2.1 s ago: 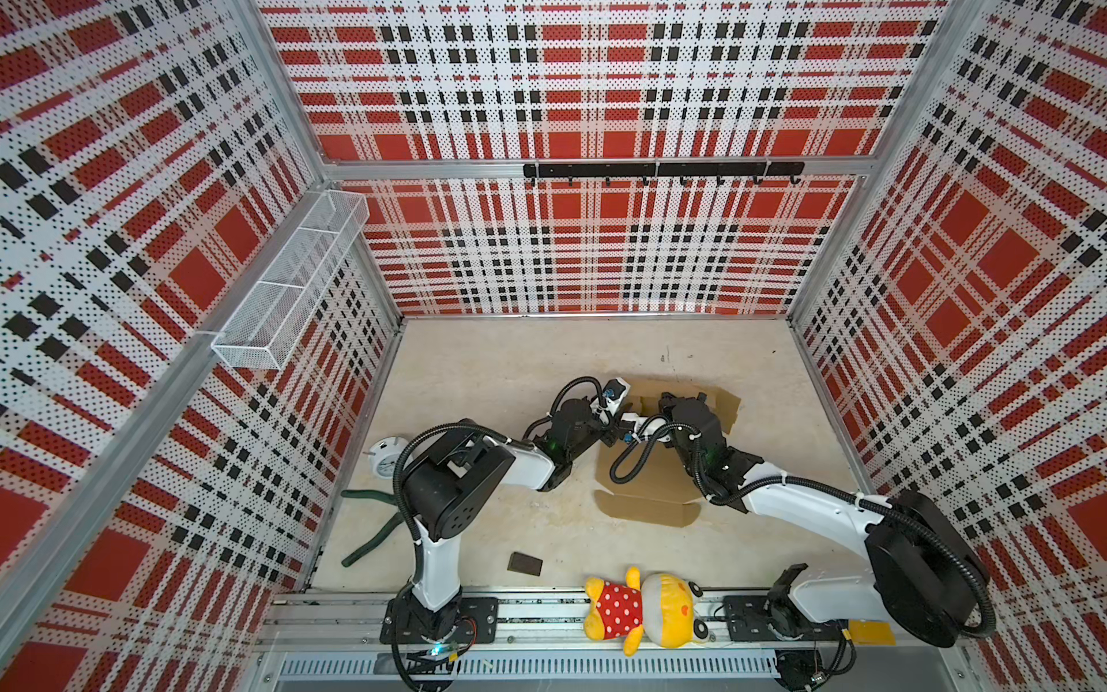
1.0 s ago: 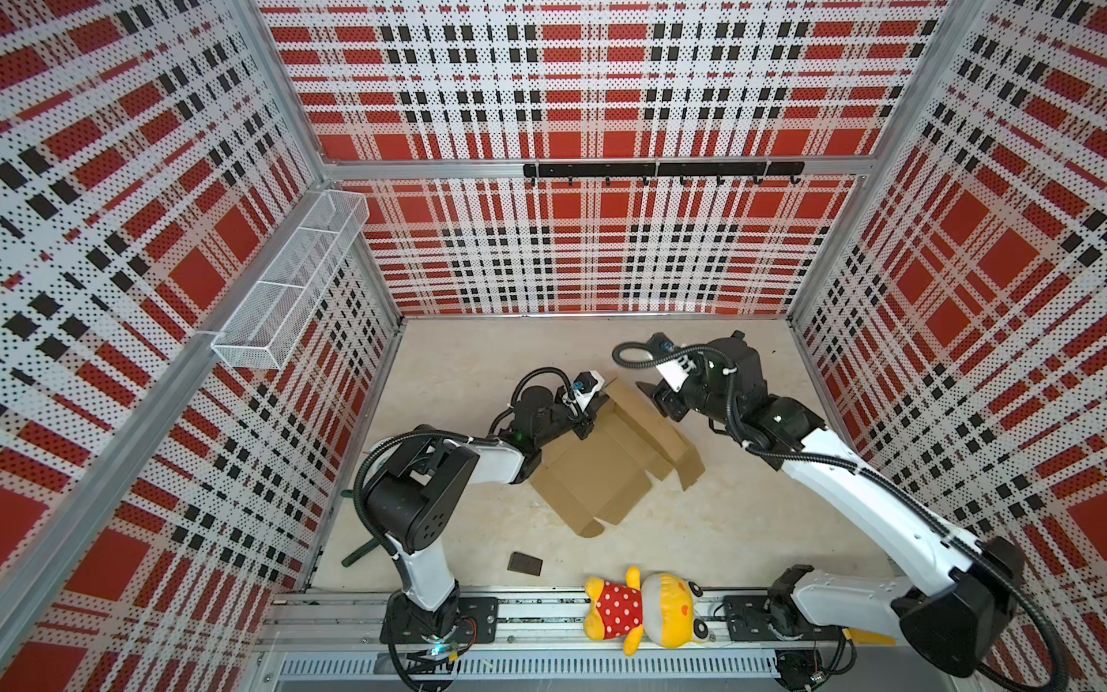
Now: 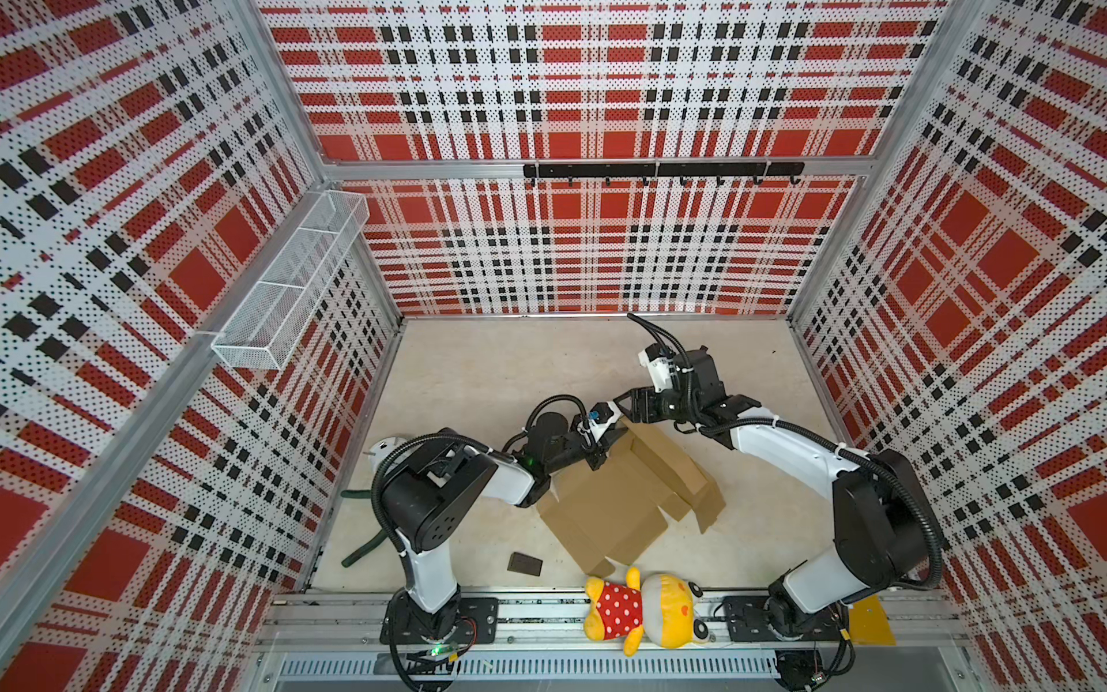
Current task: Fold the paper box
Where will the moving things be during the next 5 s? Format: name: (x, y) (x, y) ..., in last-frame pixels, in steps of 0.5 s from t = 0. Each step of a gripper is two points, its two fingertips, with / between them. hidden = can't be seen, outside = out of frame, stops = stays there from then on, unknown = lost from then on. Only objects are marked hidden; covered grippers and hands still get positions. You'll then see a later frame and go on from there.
brown cardboard box: (630, 495) (628, 492) (626, 490) (624, 488) (623, 488) (626, 488) (630, 488) (637, 490) (642, 490) (606, 438) (571, 387)
robot's left gripper: (621, 422)/(624, 427) (618, 418)/(622, 423) (621, 423)/(629, 431) (625, 423)/(626, 424) (626, 421)/(629, 424) (631, 421)/(631, 421) (633, 421)/(633, 421) (636, 423)/(637, 423) (638, 424)/(639, 424) (653, 356)/(654, 357) (630, 321)/(630, 322)
robot's right gripper: (615, 401)/(635, 398) (621, 406)/(640, 404) (622, 405)/(640, 403) (622, 407)/(640, 404) (624, 408)/(641, 406) (626, 409)/(643, 407) (628, 408)/(644, 407) (632, 408)/(648, 409) (638, 408)/(657, 410) (711, 368)/(744, 370) (760, 399)/(807, 411)

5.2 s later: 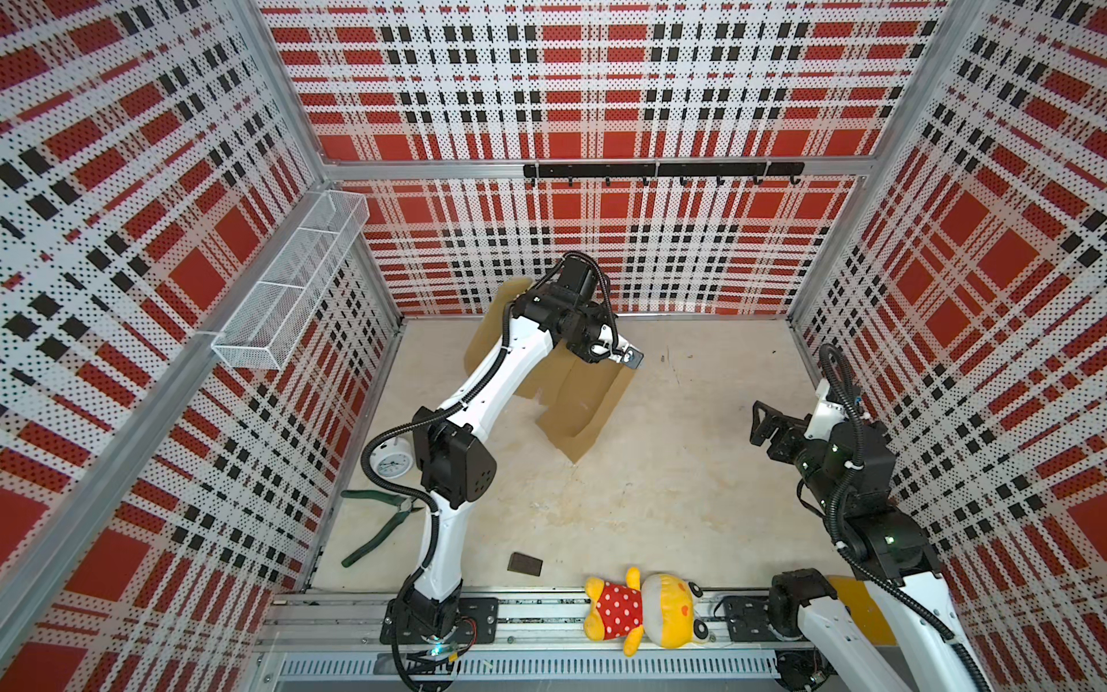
brown cardboard box: (557, 367) (570, 396) (583, 426) (584, 426) (584, 426) (584, 426) (583, 426) (583, 426) (583, 426) (590, 421) (604, 418)
robot's left gripper: (617, 342)/(616, 343) (614, 411)/(614, 411) (623, 427)/(622, 427) (631, 430)/(624, 434) (634, 428)/(620, 435) (639, 419)/(614, 431) (620, 412)/(587, 436) (554, 418)/(544, 464) (491, 411)/(514, 436) (482, 399)/(509, 408) (487, 400)/(512, 401)
robot's right gripper: (758, 404)/(805, 416) (753, 422)/(802, 433) (748, 436)/(797, 445) (743, 438)/(791, 447) (737, 438)/(784, 446) (716, 430)/(758, 435) (659, 424)/(693, 418) (621, 432)/(647, 419) (617, 429)/(634, 419) (631, 427)/(632, 427) (649, 430)/(650, 430)

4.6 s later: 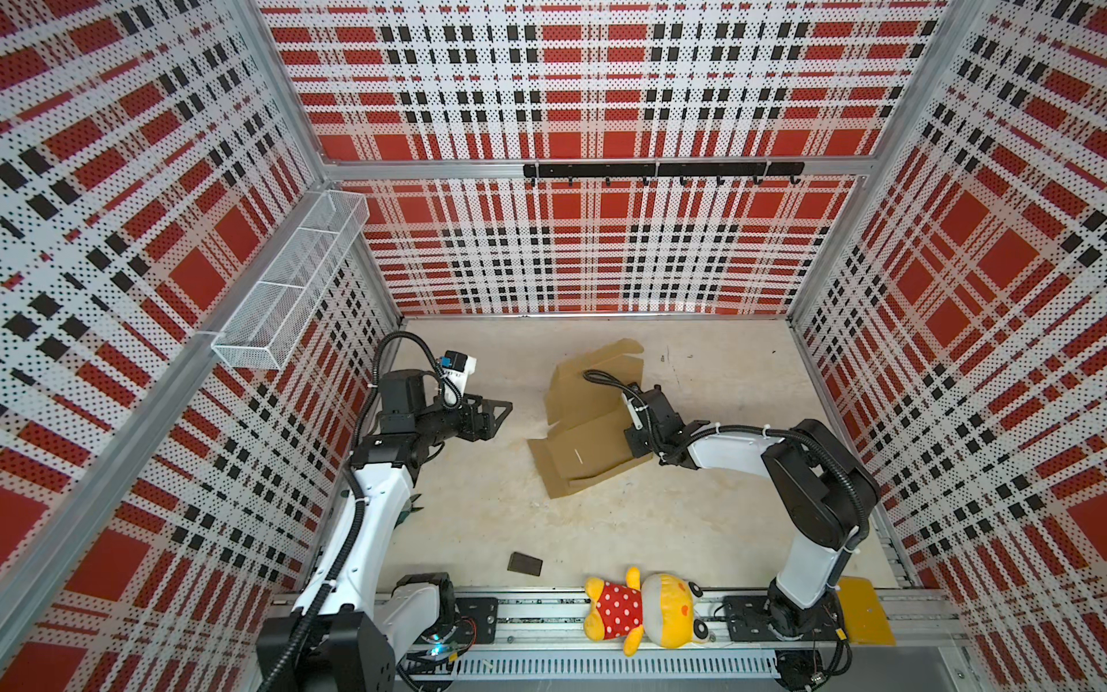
brown cardboard box: (592, 420) (605, 418) (607, 416) stops
robot's left gripper: (483, 399)/(509, 406) (489, 400)/(512, 401) (506, 404)/(506, 404) (533, 404)/(533, 404) (557, 409)/(557, 409) (565, 410)/(565, 410) (581, 422)/(581, 422) (590, 422)/(590, 422) (593, 420)/(593, 420) (572, 421)/(572, 421) (571, 461)/(571, 461)
robot's right gripper: (636, 428)/(637, 428) (650, 431)/(651, 431) (651, 433)/(652, 432) (650, 431)/(651, 431) (650, 432)/(651, 432) (649, 432)/(650, 432) (649, 432)/(650, 432) (649, 433)/(650, 433) (651, 436)/(653, 436) stops

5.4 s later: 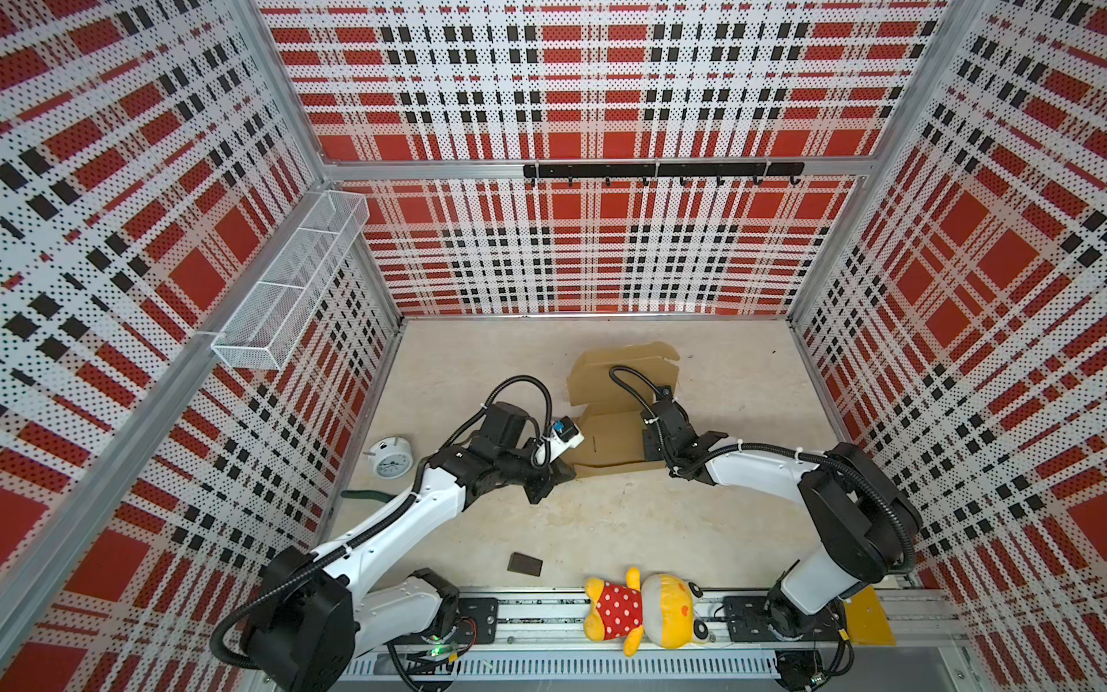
robot's left gripper: (574, 475)/(574, 475) (578, 485)/(578, 485) (589, 464)/(589, 464) (593, 452)/(593, 452) (605, 461)/(605, 461) (613, 446)/(613, 446) (550, 425)/(554, 430) (570, 470)/(573, 477) (586, 458)/(589, 464) (593, 456)/(596, 464) (573, 429)/(581, 443)

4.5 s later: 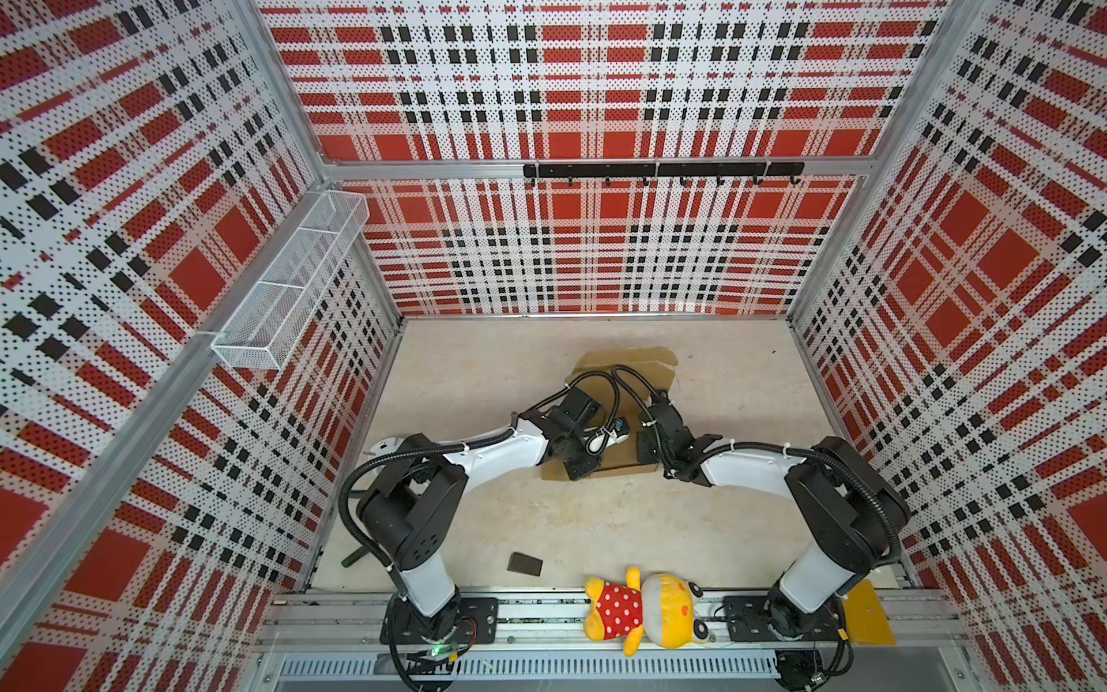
brown cardboard box: (611, 413) (616, 412) (617, 406) (614, 398) (616, 394) (616, 394) (617, 394) (618, 394) (619, 393) stops
robot's left gripper: (593, 456)/(596, 464) (573, 429)/(580, 443) (496, 402)/(513, 410) (474, 424)/(490, 417) (495, 428)/(506, 419) (530, 409)/(538, 404) (540, 402)/(549, 399) (516, 410)/(522, 407) (541, 421)/(547, 418) (559, 422)/(565, 418) (573, 427)/(579, 424)

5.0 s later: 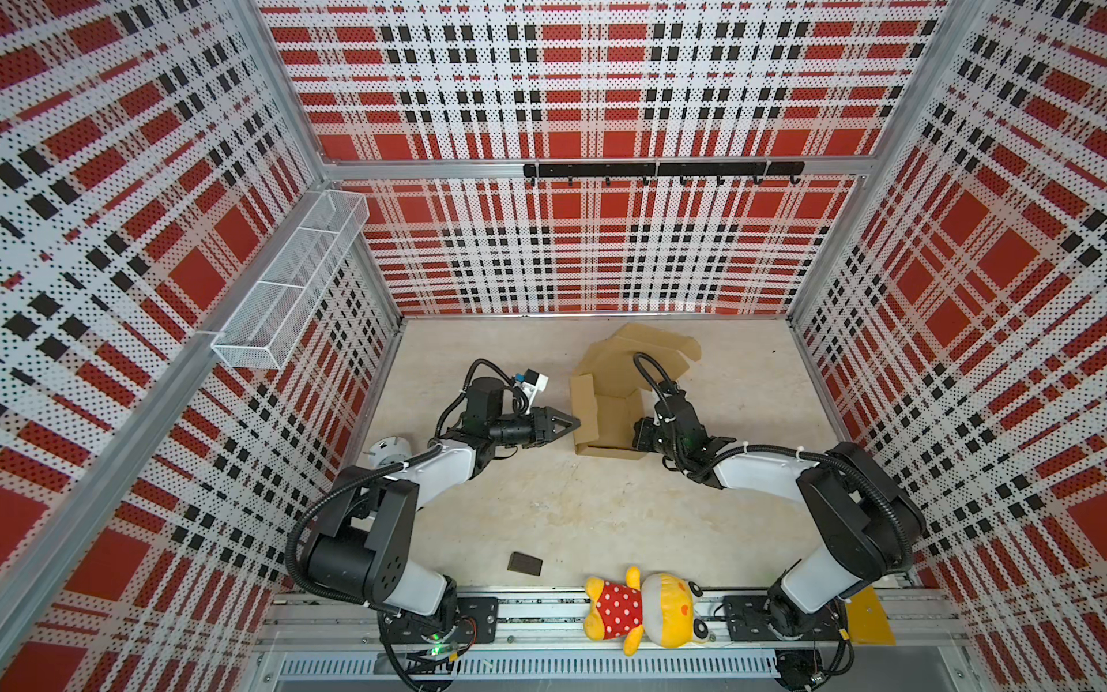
robot's left gripper: (573, 427)/(579, 424) (580, 437)/(589, 433) (598, 429)/(605, 428) (602, 428)/(612, 431) (599, 424)/(605, 427) stops
robot's right gripper: (636, 425)/(637, 425) (641, 427)/(642, 427) (658, 435)/(659, 435) (664, 439)/(665, 439) (662, 440)/(663, 441) stops

